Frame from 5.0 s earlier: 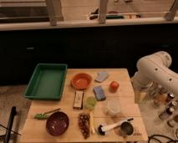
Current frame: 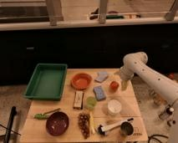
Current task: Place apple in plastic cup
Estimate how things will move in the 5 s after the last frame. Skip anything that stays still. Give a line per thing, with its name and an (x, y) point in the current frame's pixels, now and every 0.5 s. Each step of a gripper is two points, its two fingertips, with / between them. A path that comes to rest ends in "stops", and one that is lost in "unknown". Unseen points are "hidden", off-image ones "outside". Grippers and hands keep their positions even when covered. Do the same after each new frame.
robot's right gripper: (123, 91)/(115, 76) (122, 92)/(114, 77) (121, 92)/(113, 78) (119, 93)/(112, 78) (117, 92)/(111, 78) (116, 92)/(110, 77) (115, 92)/(109, 77) (114, 91)/(108, 77) (113, 91)/(108, 76) stops

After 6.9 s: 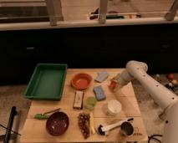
red apple: (114, 86) (111, 85) (109, 84) (106, 83) (104, 83) (102, 82) (99, 81) (98, 82) (97, 84) (97, 86) (96, 87)
robot's right gripper: (114, 90)/(112, 85) (114, 85)/(113, 84) (112, 82)/(111, 81) (111, 77)/(110, 76) (107, 77)/(106, 76) (103, 80)/(103, 79) (99, 82)/(98, 81) (96, 85)/(96, 84) (95, 87)/(94, 86) (93, 89)/(92, 88) (93, 91)/(92, 90)

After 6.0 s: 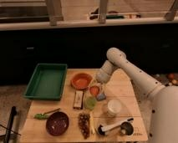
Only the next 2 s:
red apple: (94, 91) (94, 91) (90, 93) (90, 96) (90, 97)
robot's right gripper: (93, 93)/(92, 92) (93, 93)/(92, 92) (89, 95)/(87, 95) (88, 98)/(87, 98) (92, 101)/(85, 98)

